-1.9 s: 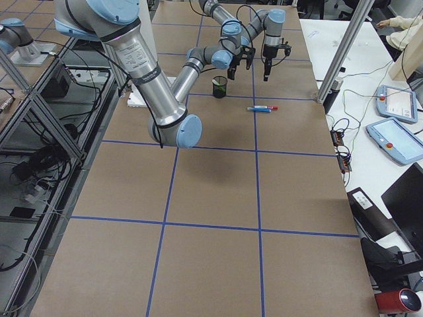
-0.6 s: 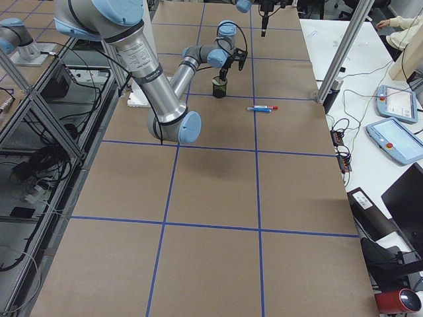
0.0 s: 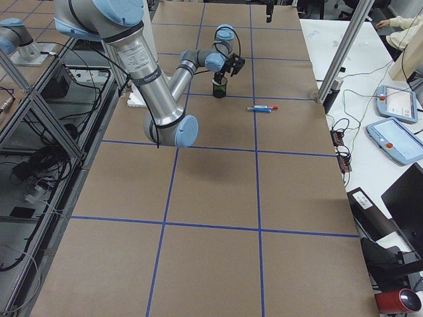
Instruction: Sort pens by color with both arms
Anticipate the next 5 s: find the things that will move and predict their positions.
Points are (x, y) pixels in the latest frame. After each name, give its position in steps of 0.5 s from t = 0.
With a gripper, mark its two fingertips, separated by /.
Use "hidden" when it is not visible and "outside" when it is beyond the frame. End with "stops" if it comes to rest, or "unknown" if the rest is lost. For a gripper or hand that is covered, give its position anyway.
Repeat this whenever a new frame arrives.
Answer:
robot's right gripper: (228, 72)/(220, 83) (227, 73)/(218, 84) (228, 74)/(218, 84) (226, 77)/(215, 85) (223, 78)/(214, 84) (222, 81)/(213, 86) (219, 80)/(212, 84) stops

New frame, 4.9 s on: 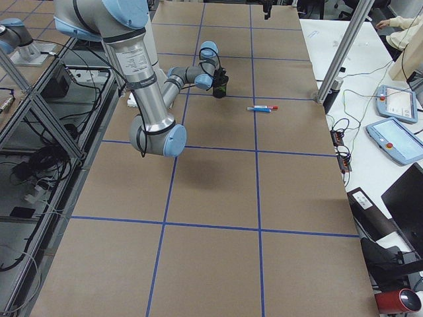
green marker pen: (219, 87) (220, 87) (221, 86) (222, 83) (224, 80) (230, 78) (243, 79) (256, 80) (264, 82) (269, 86) (271, 89)
robot's left gripper: (268, 18)/(266, 20) (267, 18)/(265, 20) (267, 19)/(265, 21) (266, 20)/(264, 22) (265, 23)/(263, 25) (263, 27)/(261, 30) (262, 31)/(259, 33) (259, 30)/(257, 33) (257, 30)/(254, 32) stops
robot's right gripper: (217, 82)/(214, 84) (217, 82)/(214, 83) (217, 81)/(215, 83) (221, 80)/(218, 82) (224, 77)/(221, 78) (228, 70)/(225, 71) (237, 65)/(234, 66) (254, 72)/(251, 74) (265, 74)/(263, 75) (270, 77)/(267, 78) (270, 82)/(267, 83)

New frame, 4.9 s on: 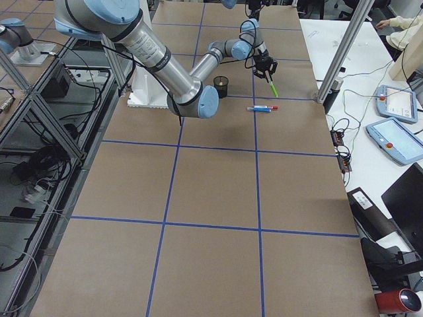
green marker pen: (272, 88) (268, 93) (264, 98) (262, 101) stops
robot's left gripper: (254, 30)/(252, 33) (254, 30)/(251, 33) (253, 30)/(251, 33) (253, 30)/(251, 33) (250, 35)/(247, 37) (244, 39)/(243, 41) (235, 44)/(236, 46) (221, 46)/(226, 48) (212, 55)/(219, 58) (212, 60)/(221, 63) (219, 69)/(229, 72)
robot's right gripper: (271, 81)/(268, 82) (268, 83)/(265, 85) (268, 82)/(265, 83) (268, 78)/(260, 83) (261, 79)/(254, 85) (254, 80)/(249, 87) (254, 87)/(251, 94) (254, 89)/(252, 98) (256, 86)/(256, 99) (255, 87)/(256, 100) (253, 89)/(257, 102)

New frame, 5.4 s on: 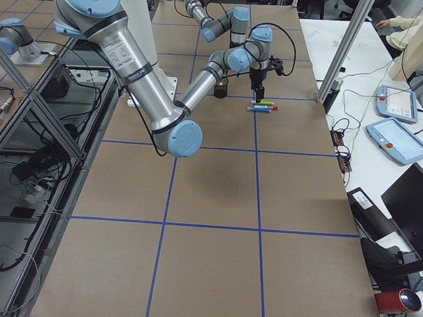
robot's left gripper: (226, 74)/(236, 76) (227, 77)/(237, 79) (222, 80)/(232, 82) (217, 78)/(228, 81) (215, 80)/(225, 82) (215, 81)/(224, 83) (216, 82)/(224, 84) stops

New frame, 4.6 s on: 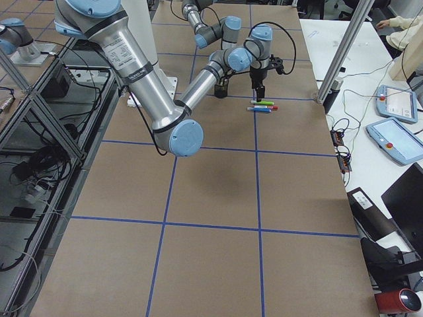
yellow marker pen: hidden hidden (222, 77) hidden hidden hidden hidden (276, 81) (273, 85) (268, 91) (264, 97)
robot's left gripper: (219, 84)/(222, 85) (219, 81)/(221, 82) (218, 74)/(221, 74) (225, 66)/(228, 67) (240, 59)/(242, 59) (252, 60)/(253, 61) (263, 69)/(264, 70) (266, 75)/(266, 76) (258, 83)/(258, 85) (255, 88)/(254, 90) (255, 88)/(254, 91)

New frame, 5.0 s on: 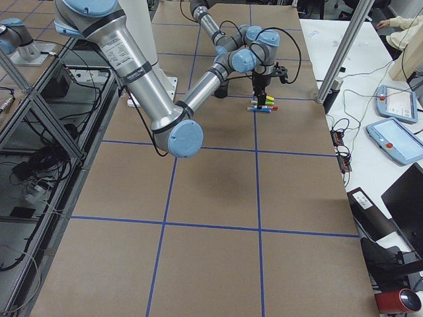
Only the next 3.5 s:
robot's left gripper: (255, 88)/(254, 91) (258, 76)/(257, 81) (261, 52)/(259, 56) (261, 24)/(259, 27) (255, 9)/(253, 12) (250, 3)/(248, 5) outside/(244, 2) outside/(244, 1)
robot's right gripper: (256, 97)/(259, 109) (264, 103)/(267, 116) (278, 116)/(282, 132) (285, 129)/(289, 146) (284, 146)/(288, 165) (273, 173)/(278, 194) (270, 183)/(274, 205) (271, 183)/(275, 204)

